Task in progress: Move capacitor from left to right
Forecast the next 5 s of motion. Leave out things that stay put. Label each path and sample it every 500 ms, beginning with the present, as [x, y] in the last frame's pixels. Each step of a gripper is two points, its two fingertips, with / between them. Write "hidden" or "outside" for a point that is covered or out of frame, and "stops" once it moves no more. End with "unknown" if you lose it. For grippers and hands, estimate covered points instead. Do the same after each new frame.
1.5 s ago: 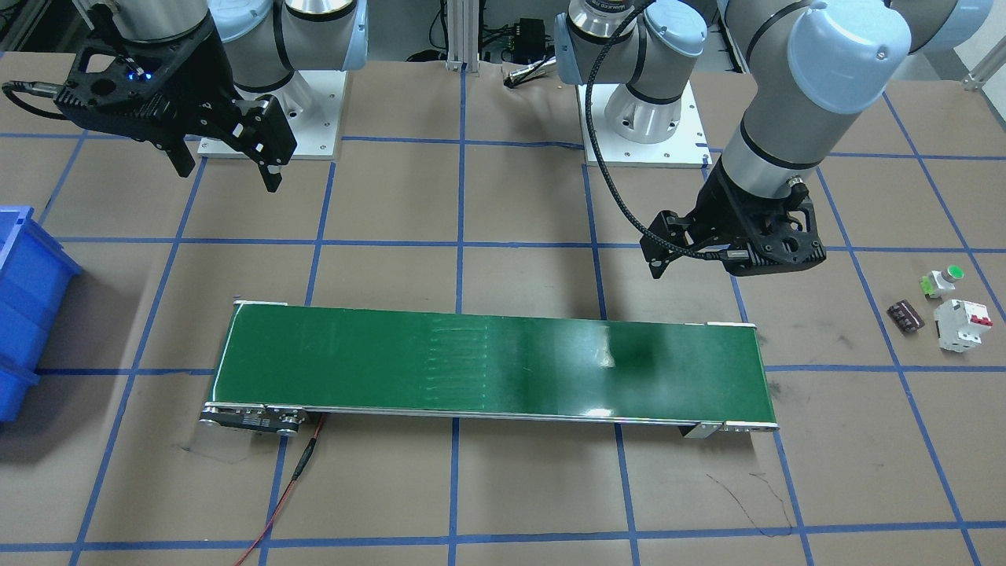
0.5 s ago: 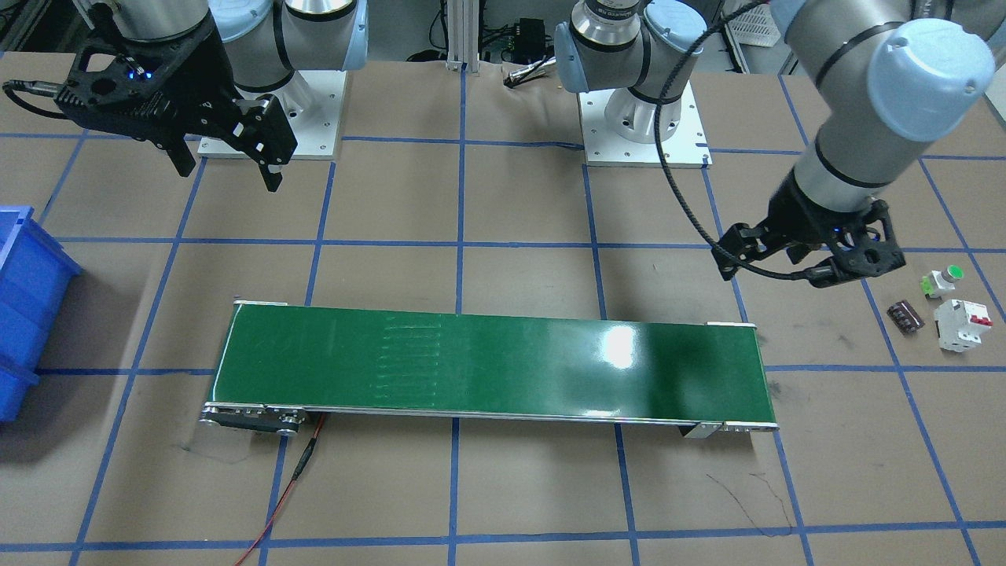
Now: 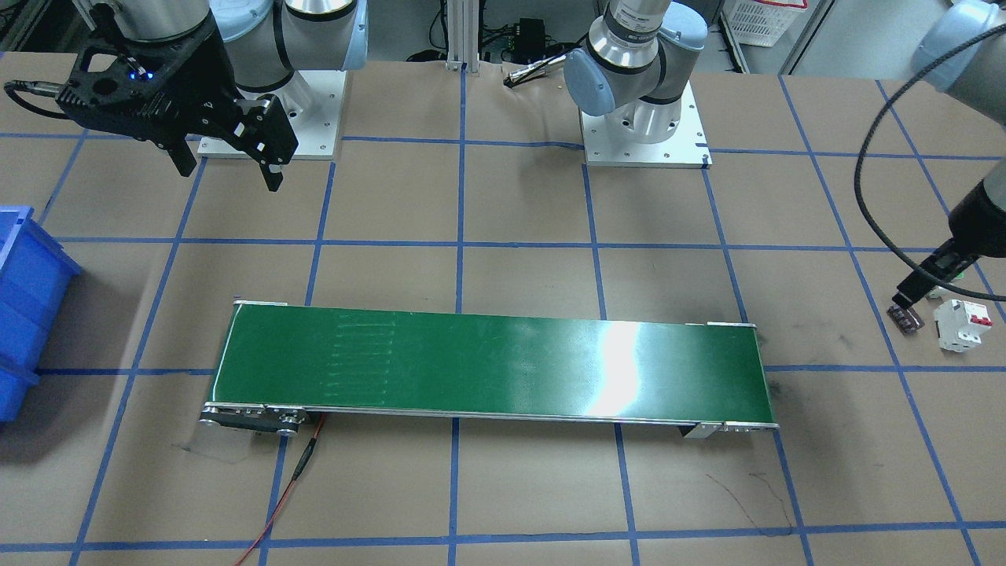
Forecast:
dark cylindrical capacitor: [905, 316] [905, 316] [905, 316] [905, 316] [905, 316] [906, 315] [908, 312] [911, 308] [878, 324] [830, 349] [782, 373]
robot's left gripper: [942, 272]/[897, 303] [966, 274]/[936, 308] [968, 293]/[940, 326] [948, 297]/[925, 326] [928, 297]/[904, 325] [916, 298]/[892, 325] [912, 299]/[894, 320] [908, 296]/[896, 307] [922, 305]/[905, 313] [847, 344]/[825, 348] [783, 362]/[762, 362]

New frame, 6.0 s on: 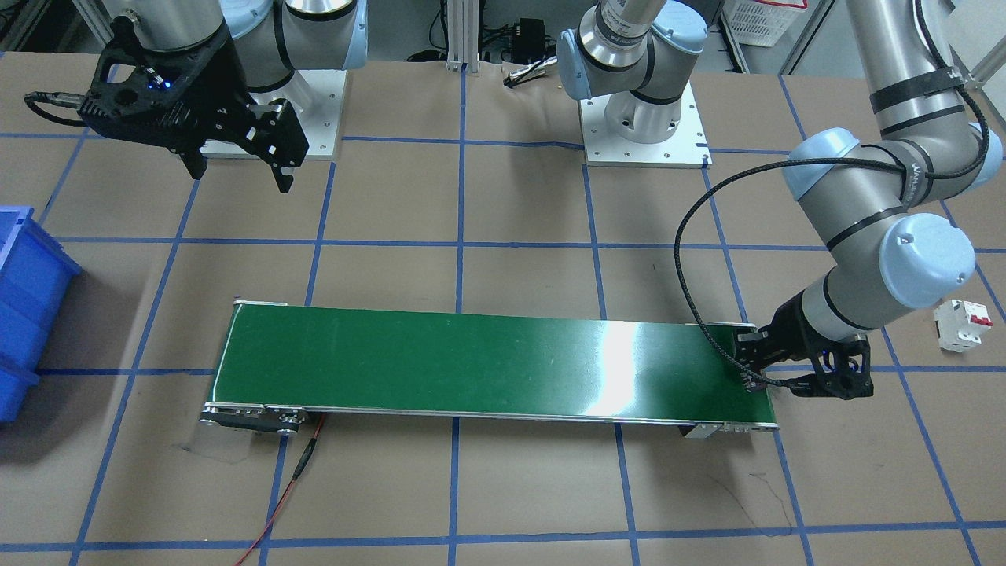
dark cylindrical capacitor: [751, 376] [736, 370] [716, 366] [685, 364] [654, 362] [630, 362] [610, 362] [575, 359] [540, 357] [505, 355] [476, 354]
robot's left gripper: [752, 358]/[732, 358] [742, 358]/[719, 358] [744, 351]/[685, 348] [737, 293]/[670, 291] [736, 241]/[667, 238] [730, 249]/[661, 244] [714, 253]/[646, 246] [703, 251]/[635, 243] stops
robot's right gripper: [285, 191]/[206, 179] [286, 198]/[207, 185] [290, 254]/[213, 241] [317, 303]/[250, 292] [327, 335]/[263, 328] [341, 347]/[280, 344] stops

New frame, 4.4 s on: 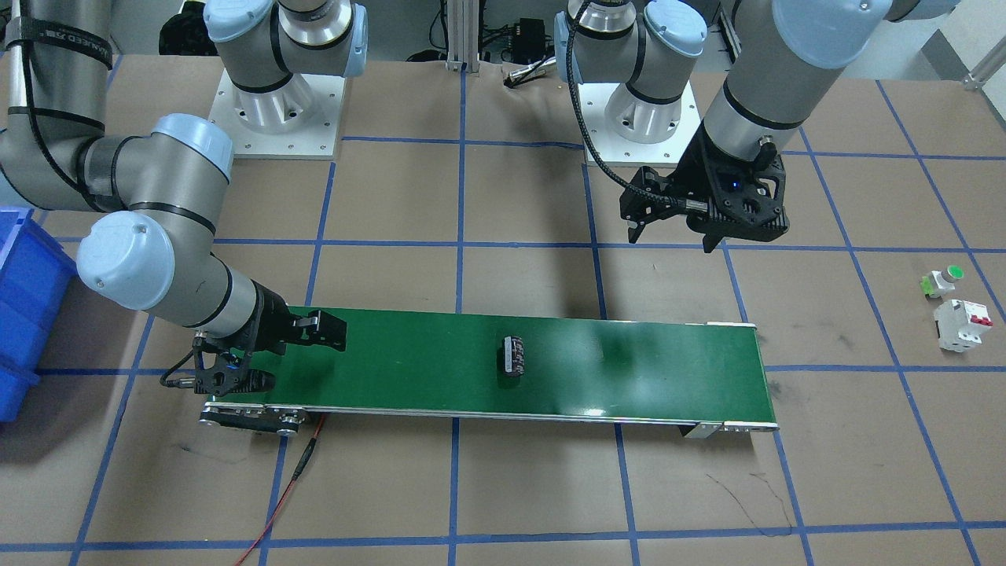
dark cylindrical capacitor: [512, 355] [483, 355] [454, 354] [428, 353] [398, 352] [362, 351] [327, 351] [250, 352] [170, 354] [90, 355] hidden
robot's right gripper: [345, 344]/[290, 348] [341, 345]/[286, 348] [341, 346]/[286, 349] [343, 346]/[288, 349] [345, 346]/[290, 349] [346, 346]/[291, 349] [343, 346]/[288, 349] [319, 348]/[284, 349] [260, 360]/[236, 360] [106, 356]/[77, 357] outside

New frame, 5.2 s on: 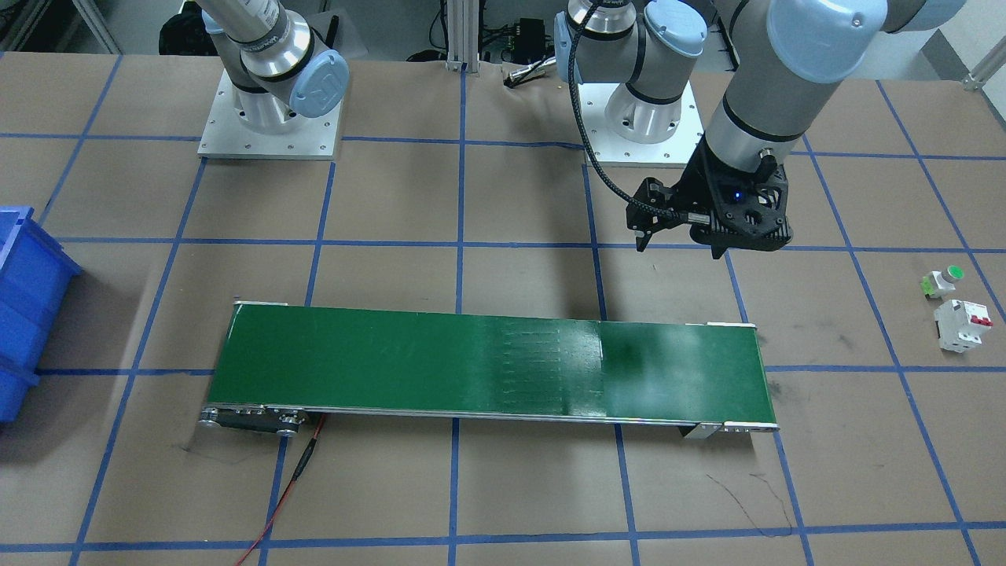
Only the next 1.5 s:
robot's right gripper: outside outside outside [74, 228]/outside

